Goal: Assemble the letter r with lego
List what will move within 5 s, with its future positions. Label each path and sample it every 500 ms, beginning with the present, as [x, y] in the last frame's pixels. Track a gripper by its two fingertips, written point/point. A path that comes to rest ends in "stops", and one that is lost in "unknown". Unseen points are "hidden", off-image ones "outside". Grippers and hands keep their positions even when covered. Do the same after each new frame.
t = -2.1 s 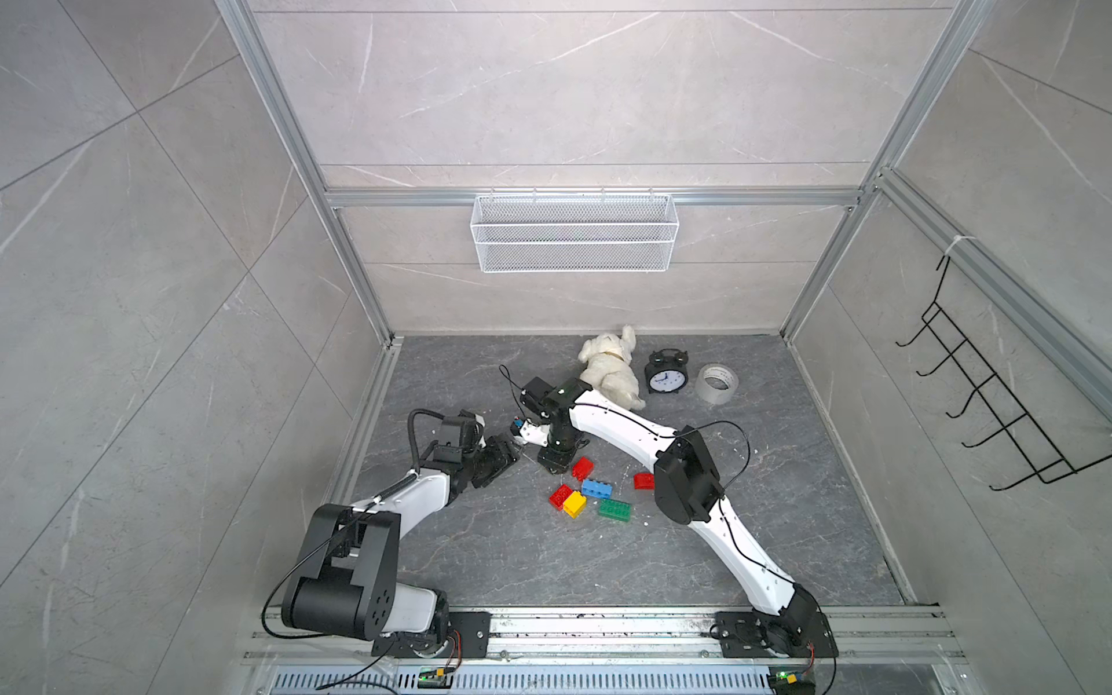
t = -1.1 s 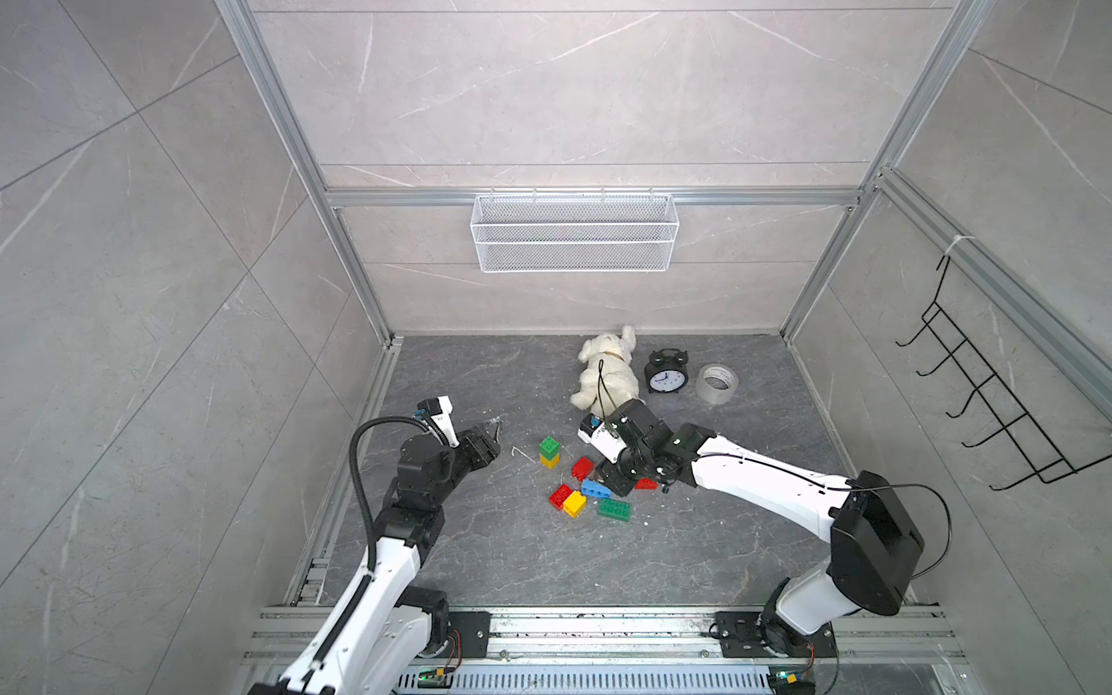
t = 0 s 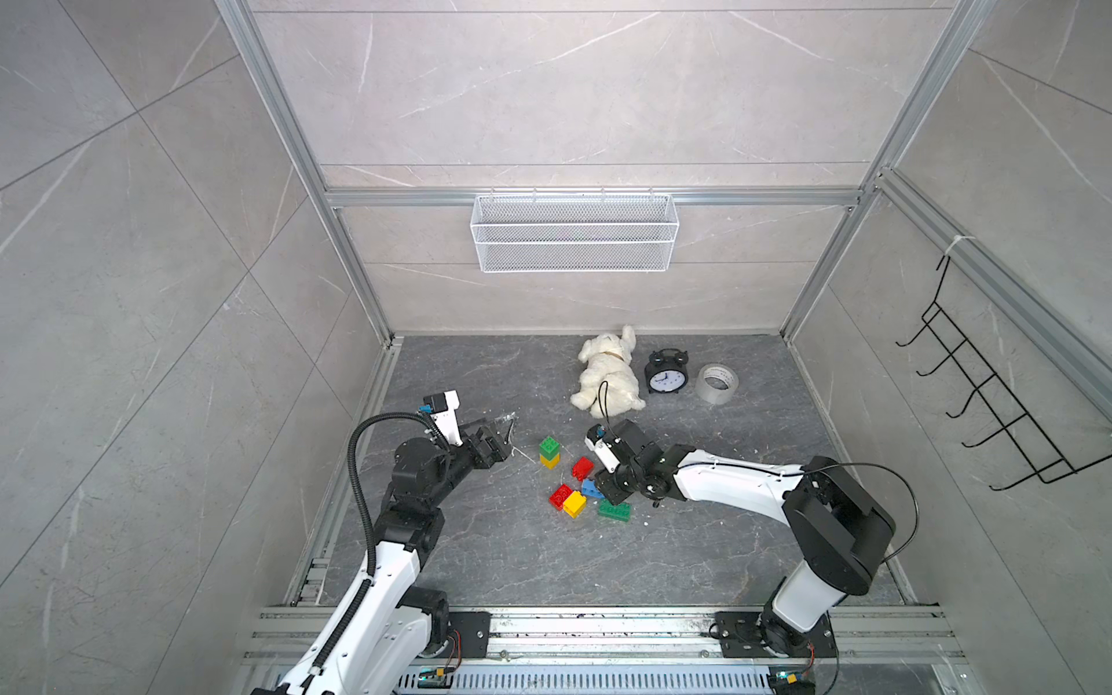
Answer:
long blue lego brick: [596, 488] [595, 491] [594, 492] hidden hidden hidden [620, 487] [620, 487] [619, 487] [606, 491] [601, 493]
small red lego brick: hidden hidden hidden hidden hidden hidden [645, 481] [645, 481] [639, 481] [622, 484] hidden
robot's right gripper: [596, 486]/[609, 477] [595, 493]/[608, 484] [595, 497]/[608, 488] [594, 497]/[607, 487] [603, 493]/[615, 484] [610, 494]/[628, 481] [634, 463]/[639, 462] [653, 460]/[655, 460] [656, 476]/[657, 475] [634, 479]/[635, 479] [608, 482]/[616, 480]

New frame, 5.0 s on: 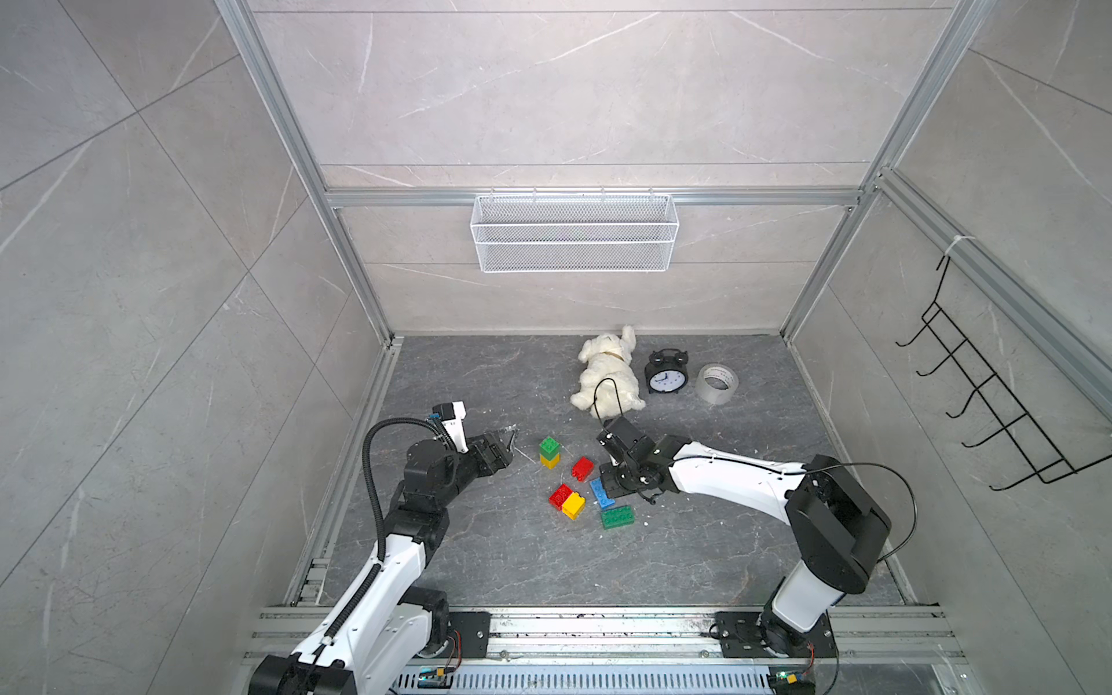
robot's right gripper: [608, 482]/[616, 480] [588, 488]/[604, 481] [589, 490]/[605, 482] [591, 495]/[607, 486] [598, 483]/[610, 476] [632, 473]/[645, 468] [637, 488]/[650, 484] [617, 503]/[630, 498] [622, 496]/[634, 490] [603, 465]/[614, 458] [599, 451]/[611, 446]

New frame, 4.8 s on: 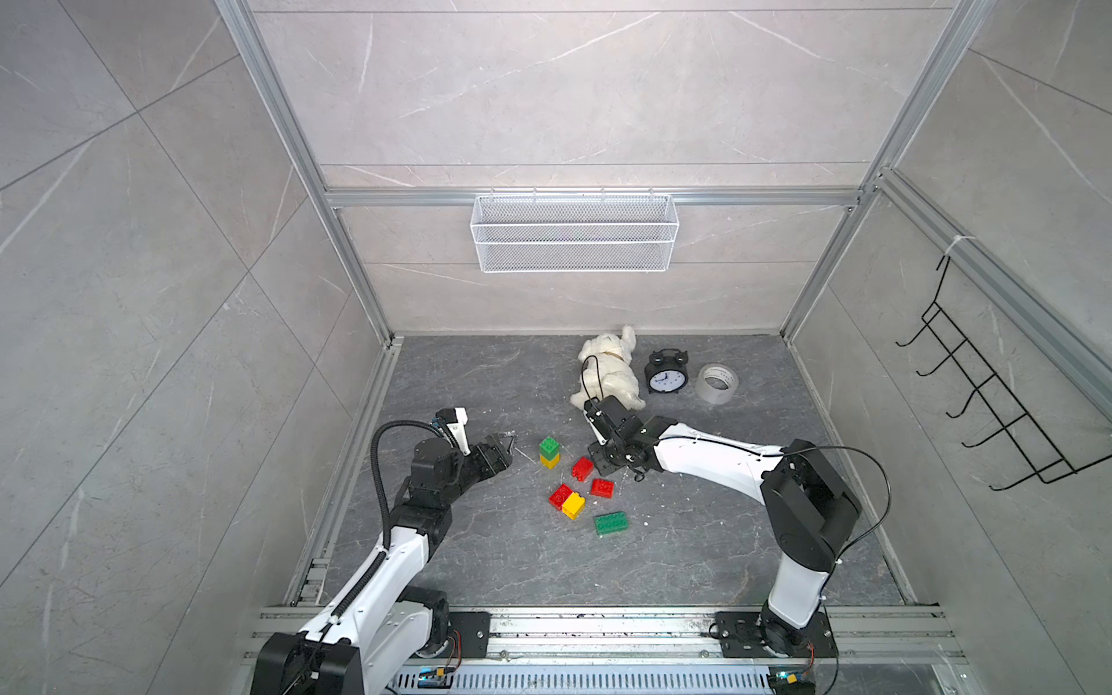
robot's right gripper: [597, 456]/[609, 450] [608, 467]/[620, 462] [615, 482]/[627, 478] [622, 473]/[634, 465] [615, 500]/[622, 488] [598, 492]/[603, 479] stops

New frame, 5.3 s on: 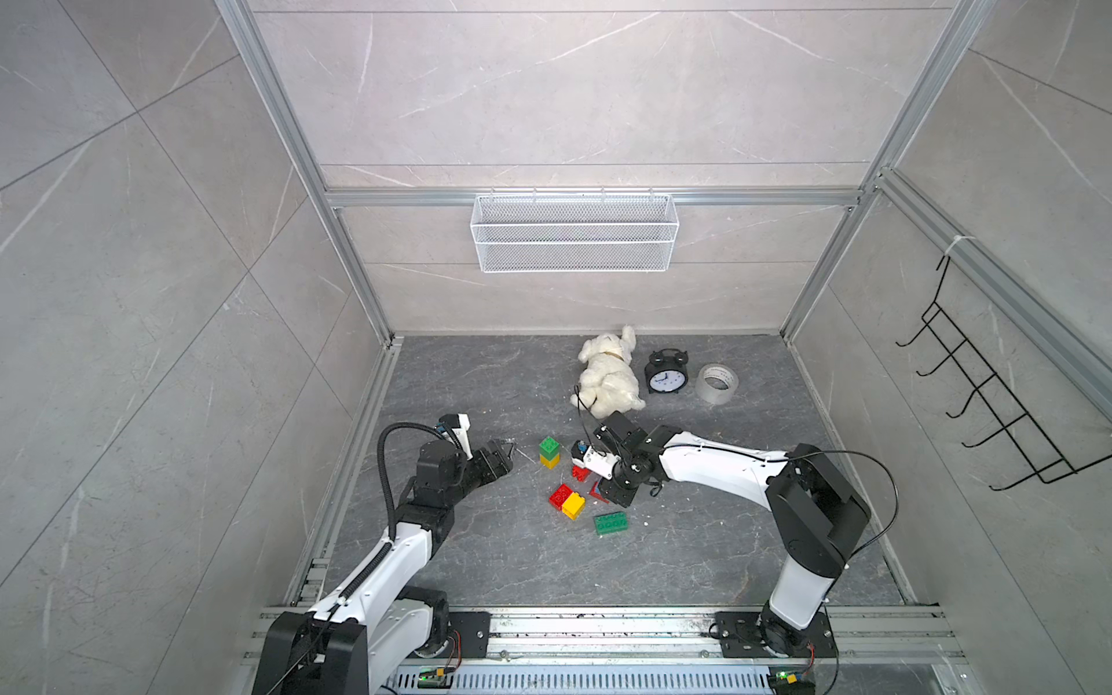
robot's right gripper: [605, 496]/[611, 484] [606, 496]/[612, 484] [609, 497]/[615, 485] [609, 497]/[616, 484] [608, 498]/[620, 478] [623, 426]/[624, 425] [624, 460]/[641, 444] [615, 504]/[634, 486] [619, 490]/[634, 477] [621, 495]/[636, 477] [623, 500]/[635, 481]

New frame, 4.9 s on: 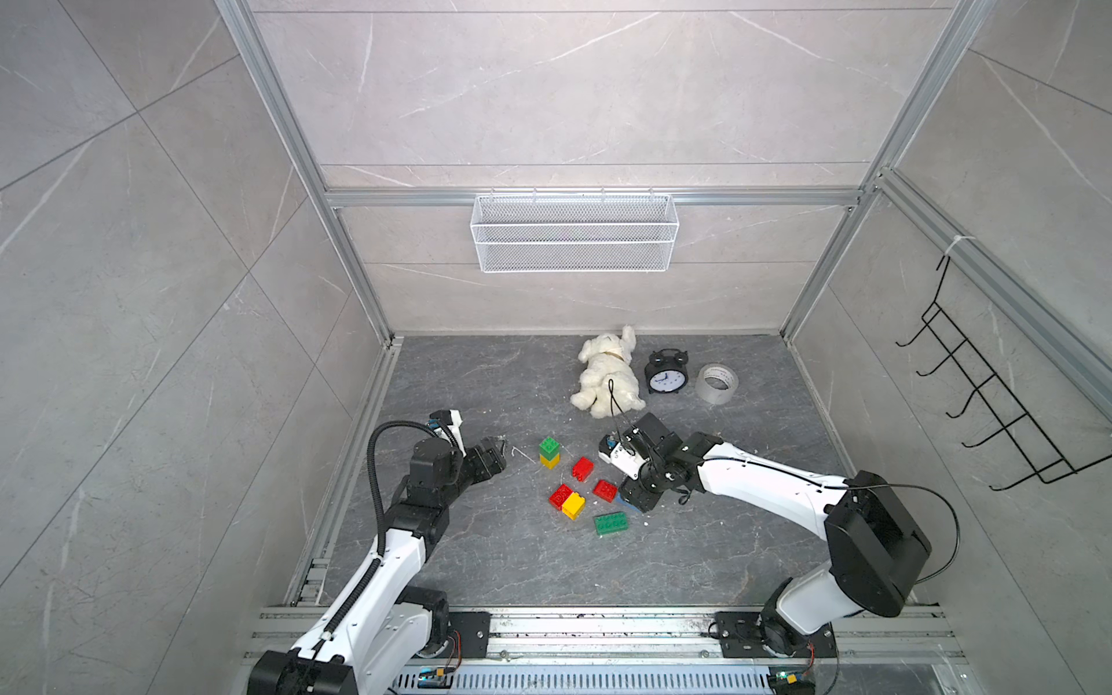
robot's right gripper: [623, 499]/[637, 479] [623, 503]/[632, 488] [624, 501]/[630, 491] [623, 506]/[633, 490] [624, 506]/[632, 493] [615, 489]/[622, 478] [611, 494]/[617, 483] stops

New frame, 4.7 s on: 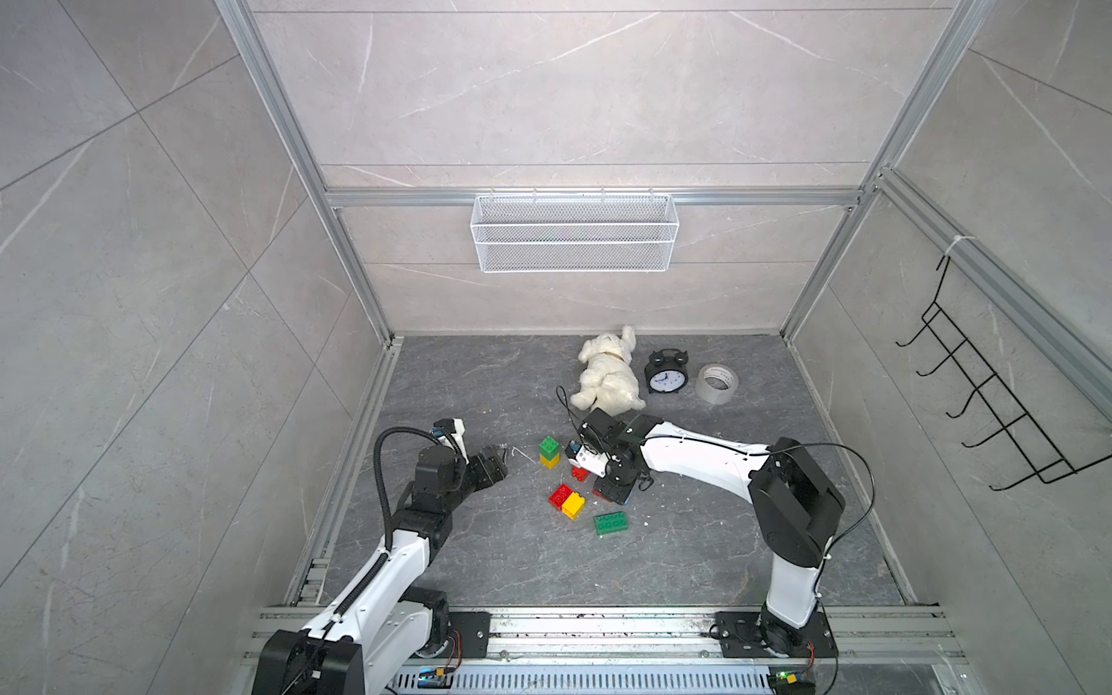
long blue lego brick: hidden [617, 495] [575, 427] [546, 430] [547, 441] [546, 438] [547, 435] [547, 435] stops
small red lego brick: [605, 490] hidden [563, 420] hidden hidden hidden hidden hidden hidden hidden hidden
robot's right gripper: [609, 496]/[614, 484] [609, 495]/[615, 484] [570, 430]/[579, 419] [516, 438]/[524, 427] [533, 446]/[541, 435] [526, 434]/[534, 422] [531, 429]/[540, 418] [532, 431]/[542, 421] stops

